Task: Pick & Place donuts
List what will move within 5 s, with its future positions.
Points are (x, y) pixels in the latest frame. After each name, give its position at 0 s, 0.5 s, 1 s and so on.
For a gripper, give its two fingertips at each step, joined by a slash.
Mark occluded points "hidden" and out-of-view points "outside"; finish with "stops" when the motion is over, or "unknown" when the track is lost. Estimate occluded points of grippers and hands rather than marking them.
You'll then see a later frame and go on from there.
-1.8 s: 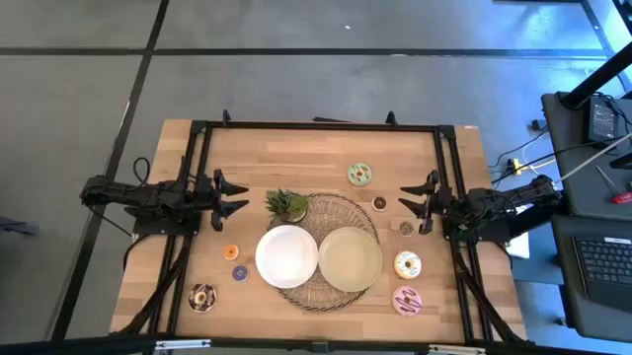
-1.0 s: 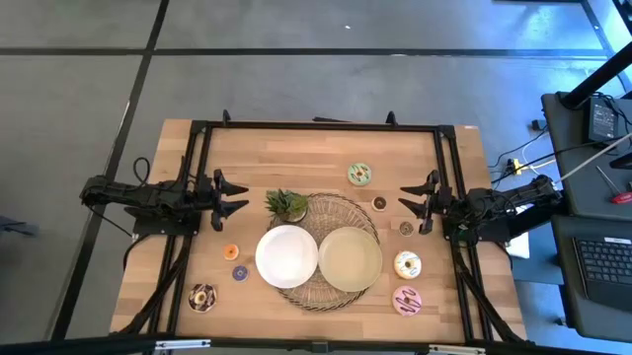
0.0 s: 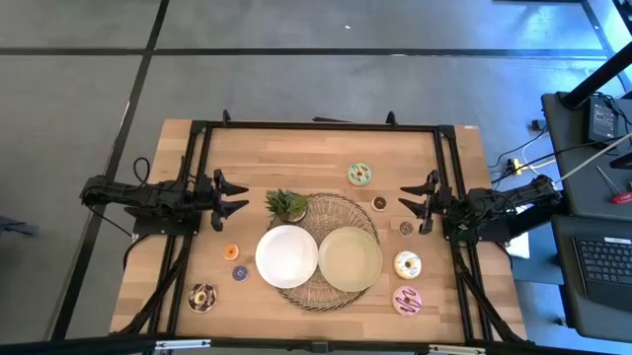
green iced donut: (359, 175) (359, 175) (359, 175) (359, 175) (359, 175) (359, 175) (359, 175) (359, 175) (360, 178) (360, 196) (361, 214)
robot's right gripper: (398, 199)/(400, 189) (399, 199)/(400, 189) (399, 199)/(400, 189) (399, 198)/(400, 190) (407, 197)/(407, 187) (379, 185)/(384, 176) (368, 176)/(376, 164) (364, 164)/(372, 155) (362, 172)/(369, 165) (365, 170)/(366, 168) (367, 176)/(368, 175)

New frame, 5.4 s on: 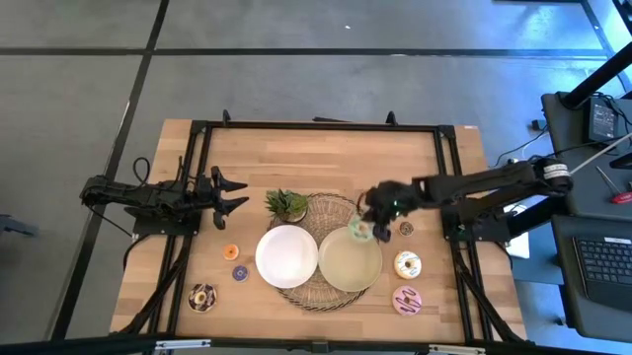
green iced donut: (361, 228) (351, 245) stops
white sprinkled donut: (408, 265) (408, 265) (408, 265) (408, 265) (408, 265) (408, 265) (408, 265) (406, 265) (386, 258) (360, 272) (354, 273)
robot's right gripper: (362, 221)/(362, 220) (351, 237)/(351, 236) (351, 238)/(351, 237) (347, 236)/(348, 228) (386, 256)/(388, 247) (399, 274)/(402, 265) (400, 275)/(403, 267) (403, 270)/(404, 269) (381, 264)/(381, 264) (356, 280)/(356, 280) (352, 281)/(351, 280)

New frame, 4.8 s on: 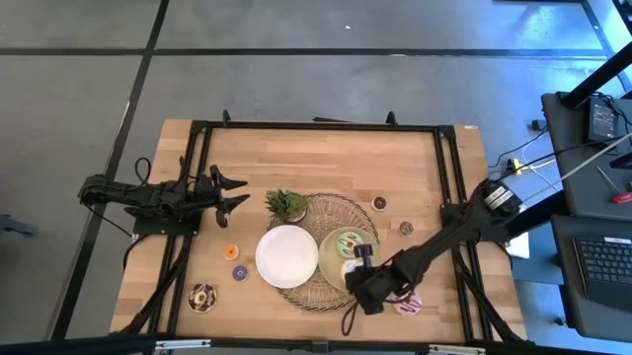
pink striped donut: (407, 301) (407, 301) (407, 301) (407, 301) (407, 301) (405, 289) (370, 255) stops
robot's right gripper: (352, 279)/(352, 279) (352, 286)/(351, 281) (380, 284)/(381, 271) (409, 295)/(414, 284) (411, 296)/(414, 288) (410, 286)/(410, 285) (372, 248)/(372, 247) (370, 249)/(371, 248) (370, 250)/(371, 248) (372, 253)/(374, 243) (385, 247)/(386, 237)

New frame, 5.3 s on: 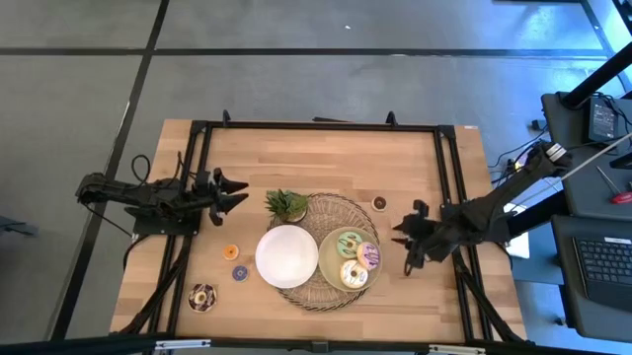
robot's left gripper: (249, 185)/(249, 194) (256, 202)/(259, 212) (235, 243)/(243, 251) (225, 247)/(233, 254) (228, 249)/(233, 253) (230, 250)/(232, 252) (230, 251)/(231, 251) (241, 250)/(241, 250) (278, 241)/(278, 241) stops
robot's right gripper: (392, 239)/(393, 229) (391, 227)/(393, 218) (387, 222)/(389, 212) stops

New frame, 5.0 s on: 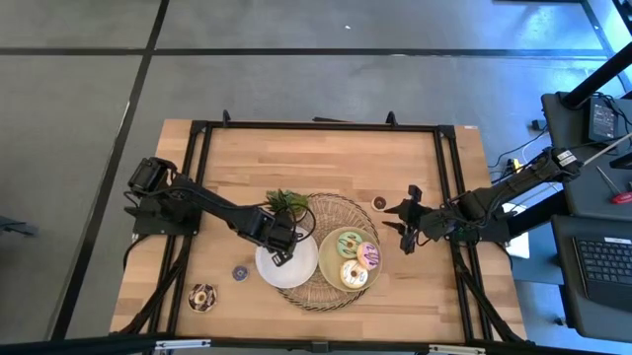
small purple donut: (240, 273) (240, 273) (240, 273) (240, 273) hidden hidden hidden hidden hidden (272, 262) hidden
robot's left gripper: (277, 237)/(280, 241) (275, 234)/(281, 244) (266, 231)/(272, 242) (250, 254)/(259, 264) (242, 265)/(252, 274) (232, 266)/(242, 272) (233, 266)/(241, 270) (232, 271)/(239, 275) (232, 270)/(234, 271) (277, 258)/(278, 259) (283, 260)/(284, 260)

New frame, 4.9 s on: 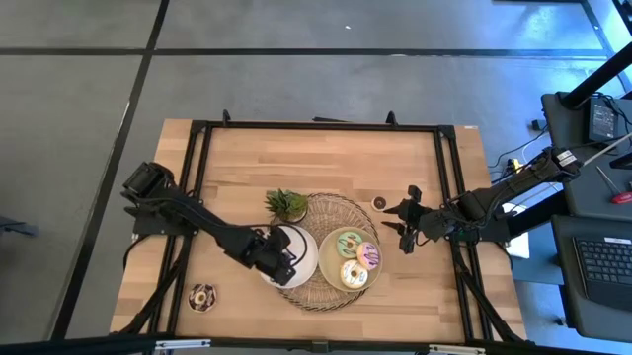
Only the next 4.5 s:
robot's right gripper: (382, 222)/(384, 213) (382, 222)/(384, 213) (382, 222)/(384, 213) (382, 222)/(384, 213) (382, 222)/(384, 213) (381, 217)/(383, 208) (358, 238)/(357, 227) (318, 262)/(316, 251) (297, 269)/(295, 259) (287, 274)/(285, 264)

